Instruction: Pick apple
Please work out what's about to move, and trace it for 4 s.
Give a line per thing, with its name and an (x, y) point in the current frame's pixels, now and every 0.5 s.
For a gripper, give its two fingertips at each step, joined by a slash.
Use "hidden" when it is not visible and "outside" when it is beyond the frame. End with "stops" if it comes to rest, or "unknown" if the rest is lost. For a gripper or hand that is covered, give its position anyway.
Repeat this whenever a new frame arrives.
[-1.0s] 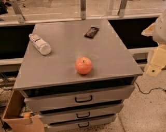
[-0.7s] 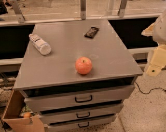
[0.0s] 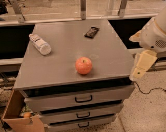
red apple: (84, 66) (84, 66) (84, 66) (83, 66) (83, 66) (84, 63) (84, 60) (86, 48) (92, 34)
robot gripper: (133, 79)/(129, 39) (112, 81)/(110, 47) (98, 81)/(96, 49) (87, 80)/(86, 51) (78, 76)/(78, 55) (77, 71)/(77, 54) (77, 66)/(77, 53) (80, 53)/(79, 41) (85, 39)/(85, 26)

